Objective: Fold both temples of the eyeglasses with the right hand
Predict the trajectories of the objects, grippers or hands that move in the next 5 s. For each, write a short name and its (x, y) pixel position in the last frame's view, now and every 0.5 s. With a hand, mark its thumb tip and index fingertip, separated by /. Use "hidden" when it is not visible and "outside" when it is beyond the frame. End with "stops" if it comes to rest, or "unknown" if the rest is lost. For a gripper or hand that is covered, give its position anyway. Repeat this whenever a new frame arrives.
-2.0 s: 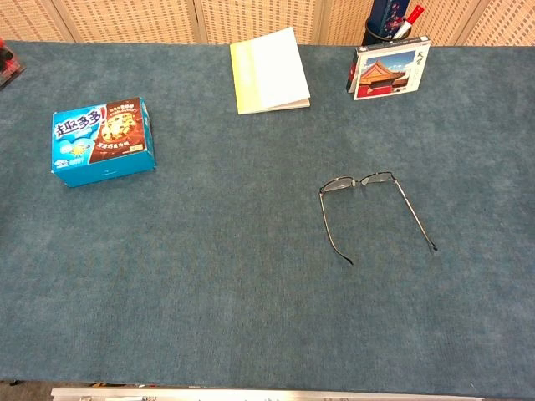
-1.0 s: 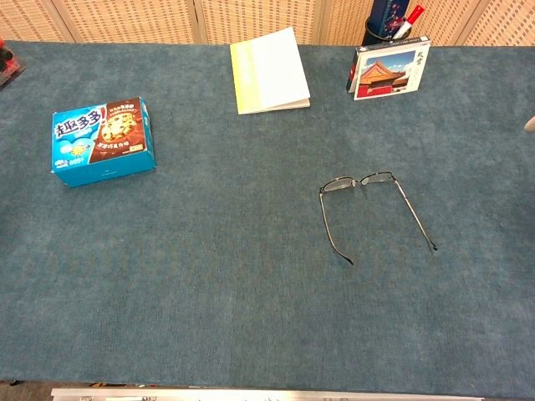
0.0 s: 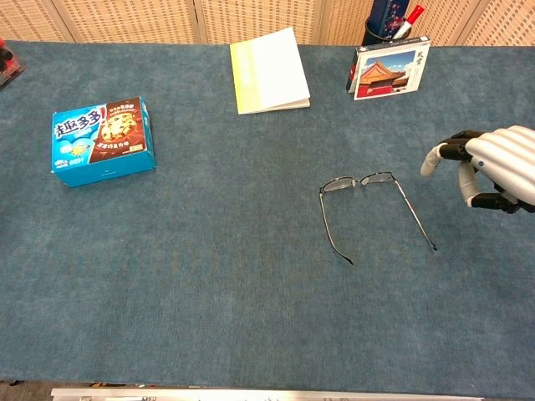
thin metal-framed eyeglasses: (370, 203) (370, 203) (370, 203) (370, 203) (374, 199) (343, 163) (337, 151) stops
five-fingered robot hand: (465, 164)/(425, 174) (431, 179)/(398, 190) (416, 185)/(386, 197) (403, 186)/(375, 199) (385, 173)/(357, 185) (358, 157)/(332, 170) (358, 149)/(329, 165) (362, 148)/(333, 162) (366, 143)/(336, 155) (371, 126)/(338, 129) (387, 96)/(362, 78)

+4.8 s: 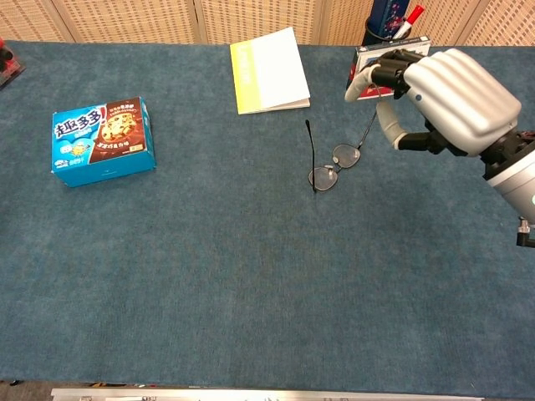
five-fingered robot hand: (381, 104)/(349, 99) (396, 84)/(381, 47) (395, 78)/(381, 43) (400, 71)/(383, 38) (412, 60)/(393, 27) (408, 59)/(390, 29) (394, 66)/(377, 37) (385, 73)/(368, 44) (376, 82)/(359, 50) (368, 93)/(351, 58) (358, 109)/(340, 72)

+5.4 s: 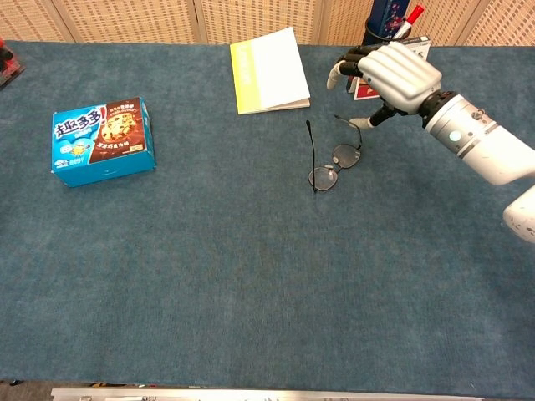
five-fingered robot hand: (350, 122)/(330, 87) (348, 138)/(328, 104) (346, 149)/(326, 116) (348, 152)/(329, 119) (349, 147)/(329, 114) (344, 128)/(323, 91) (331, 108)/(308, 65) (308, 115)/(283, 72) (295, 122)/(270, 81) (308, 123)/(284, 85) (326, 129)/(302, 93)

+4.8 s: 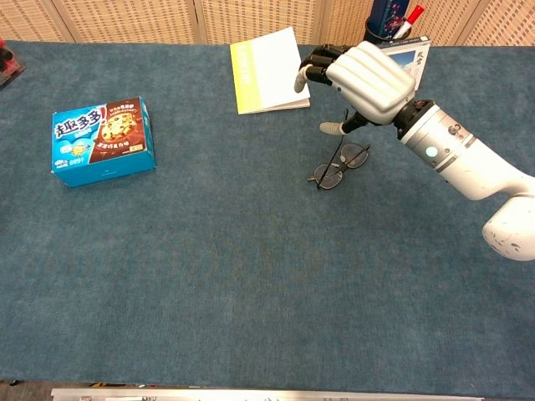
thin metal-framed eyeglasses: (341, 160) (343, 160) (344, 161) (344, 162) (343, 161) (343, 161) (344, 163) (348, 165) stops
five-fingered robot hand: (322, 127)/(298, 90) (332, 132)/(308, 97) (339, 137)/(317, 103) (344, 140)/(324, 105) (340, 135)/(319, 100) (340, 139)/(320, 103) (346, 145)/(326, 111) (353, 152)/(334, 119) (354, 153)/(334, 119) (362, 136)/(341, 99) (477, 108)/(465, 53)

